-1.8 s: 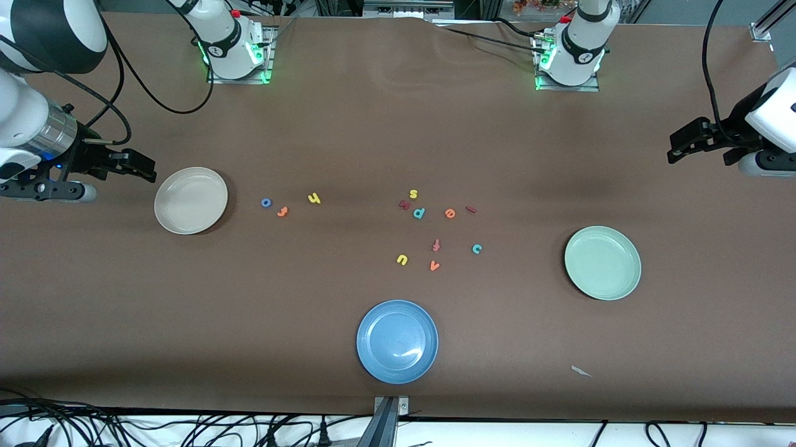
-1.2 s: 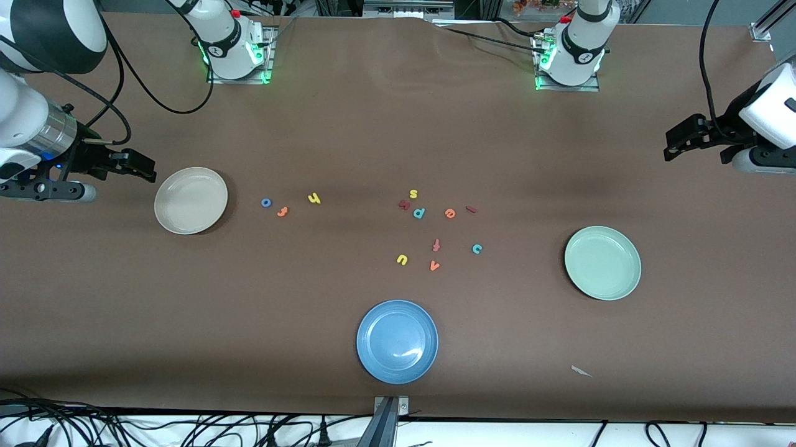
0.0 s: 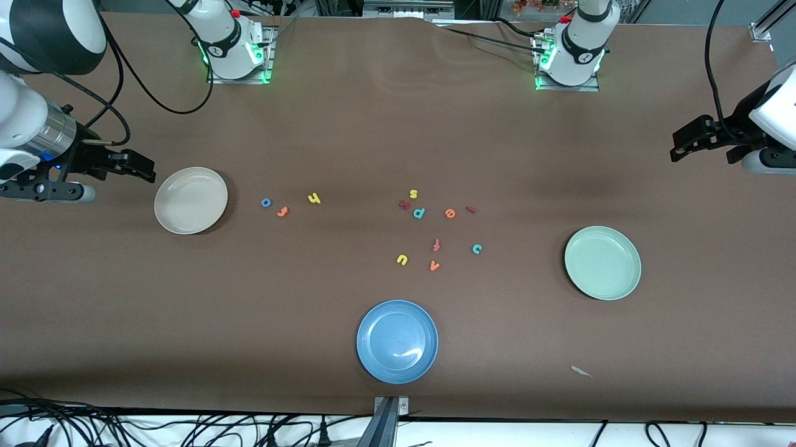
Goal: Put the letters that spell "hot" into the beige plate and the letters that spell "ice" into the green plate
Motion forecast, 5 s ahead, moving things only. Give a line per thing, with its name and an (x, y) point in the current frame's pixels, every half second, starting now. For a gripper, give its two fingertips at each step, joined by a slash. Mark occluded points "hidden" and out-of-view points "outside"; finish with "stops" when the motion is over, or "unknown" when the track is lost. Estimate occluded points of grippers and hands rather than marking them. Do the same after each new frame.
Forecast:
robot's right gripper: (107, 177)/(152, 179) (107, 177)/(152, 179) (107, 177)/(152, 179) (107, 177)/(152, 179) (107, 177)/(152, 179) (107, 177)/(152, 179) (107, 177)/(152, 179) (107, 177)/(152, 179) (108, 175)/(152, 177) (111, 176)/(155, 178) (140, 193)/(181, 195)

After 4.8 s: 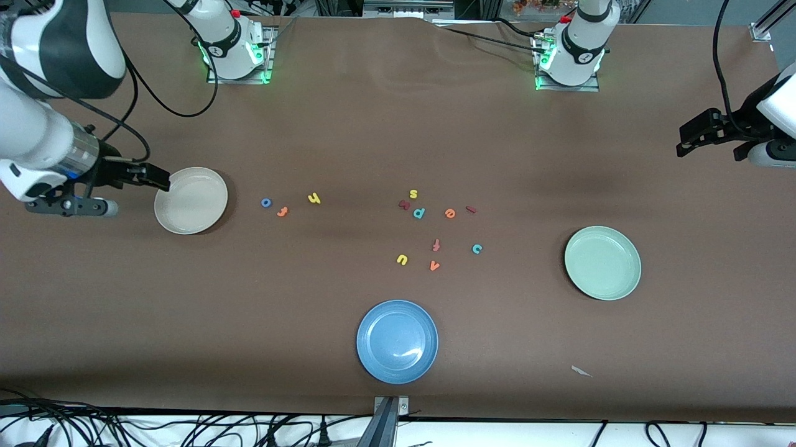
robot's left gripper: (679, 152)/(733, 155) (679, 152)/(733, 155) (671, 159)/(723, 164) (620, 198)/(665, 203) (549, 221)/(588, 224) (489, 218)/(525, 217) (448, 212)/(481, 211) (439, 212)/(471, 213) (435, 215)/(463, 215) (438, 214)/(459, 214) (440, 214)/(455, 214)
robot's right gripper: (124, 186)/(167, 188) (170, 201)/(210, 204) (212, 205)/(248, 205) (239, 196)/(271, 193) (249, 200)/(273, 197) (257, 201)/(278, 198) (260, 204)/(277, 200) (260, 205)/(276, 201) (260, 207)/(276, 202) (262, 206)/(271, 204) (249, 206)/(258, 204)

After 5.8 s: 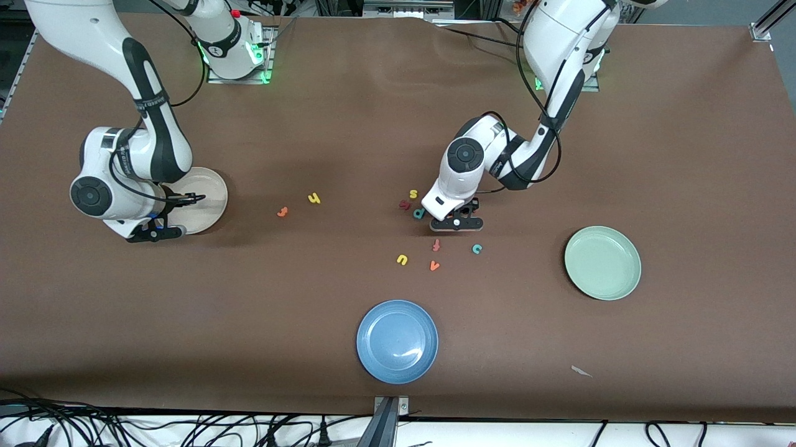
robot's left gripper: (443, 215)/(453, 215) (478, 227)/(489, 227) (540, 249)/(551, 250) (590, 257)/(601, 260) (584, 261)/(607, 267) (534, 255)/(569, 260) (483, 240)/(517, 241) (465, 241)/(498, 241) (466, 246)/(493, 245) (470, 248)/(486, 247) (470, 249)/(480, 248)
robot's right gripper: (180, 202)/(190, 201) (174, 201)/(194, 200) (195, 205)/(229, 205) (238, 203)/(271, 211) (261, 212)/(290, 218) (269, 208)/(294, 214) (273, 208)/(293, 213) (277, 209)/(290, 213) (281, 210)/(286, 212) (278, 211)/(284, 212) (235, 200)/(242, 202)

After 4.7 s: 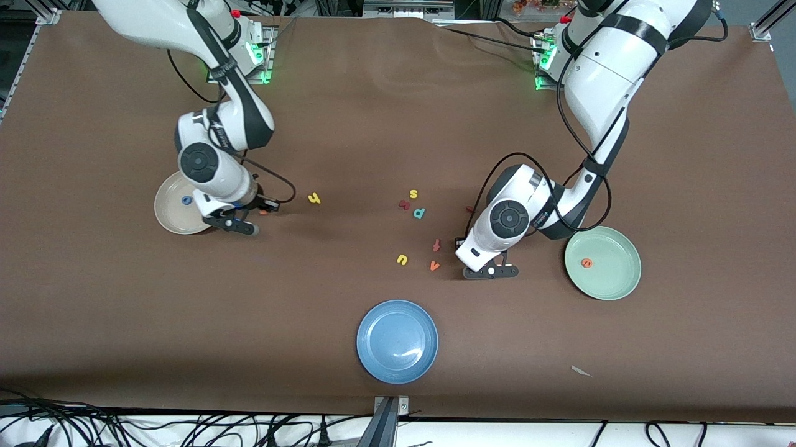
orange letter t: (264, 211) hidden hidden hidden hidden (201, 192) stops
robot's left gripper: (469, 248)/(483, 248) (470, 249)/(480, 248) (472, 257)/(482, 256) (500, 262)/(510, 261) (555, 261)/(566, 262) (585, 256)/(596, 257) (593, 260)/(604, 261) (593, 258)/(620, 262) (531, 240)/(565, 239) (490, 218)/(522, 210) (466, 212)/(495, 199)
robot's right gripper: (264, 207)/(270, 209) (210, 196)/(216, 197) (191, 189)/(198, 189) (191, 189)/(204, 190) (211, 193)/(245, 191) (255, 193)/(288, 184) (285, 199)/(316, 189) (296, 203)/(319, 194) (304, 201)/(325, 192) (309, 200)/(319, 196) (308, 201)/(316, 197)

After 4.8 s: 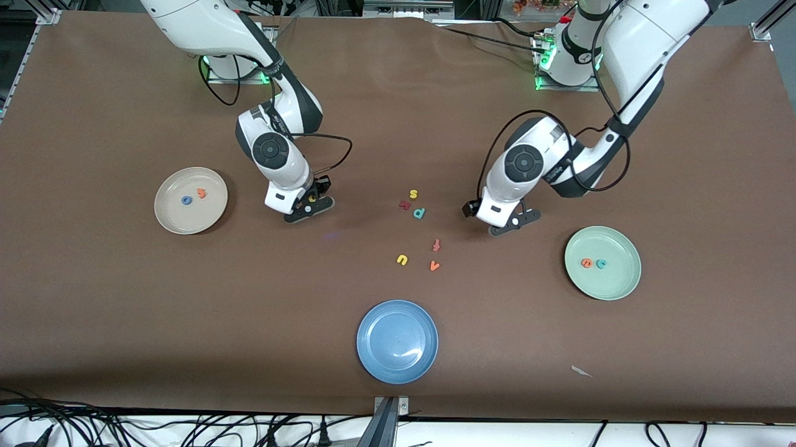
yellow letter h: (313, 197) (286, 201) hidden hidden hidden hidden (215, 196) stops
robot's left gripper: (472, 212)/(501, 200) (459, 213)/(486, 199) (454, 211)/(477, 198) (454, 209)/(471, 200) (455, 210)/(471, 201) (458, 213)/(474, 204) (460, 212)/(472, 206) (463, 212)/(471, 208) (465, 213)/(471, 210) (467, 213)/(470, 211) (503, 227)/(507, 226)
robot's right gripper: (310, 200)/(318, 197) (285, 202)/(293, 199) (221, 196)/(230, 196) (206, 194)/(216, 194) (204, 195)/(215, 195) (183, 203)/(216, 202) (139, 210)/(179, 211) (99, 206)/(143, 209) (85, 201)/(129, 207) stops

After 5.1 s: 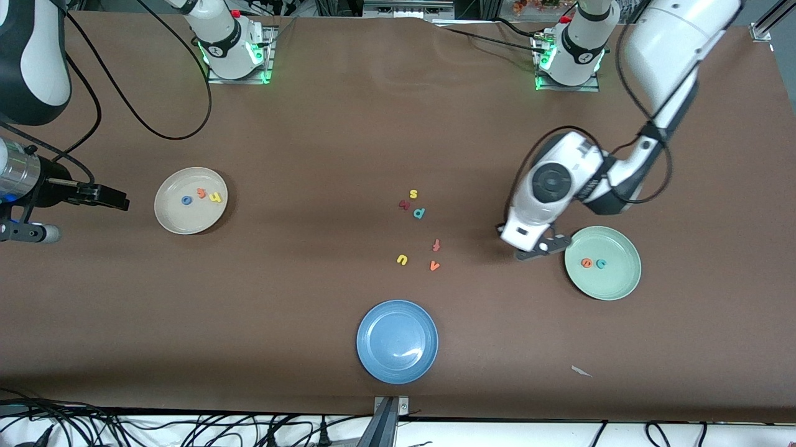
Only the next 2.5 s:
robot's left gripper: (515, 232)/(519, 231) (584, 247)/(588, 248) (598, 251)/(621, 254) (620, 248)/(661, 251) (644, 243)/(684, 248) (641, 224)/(684, 228)

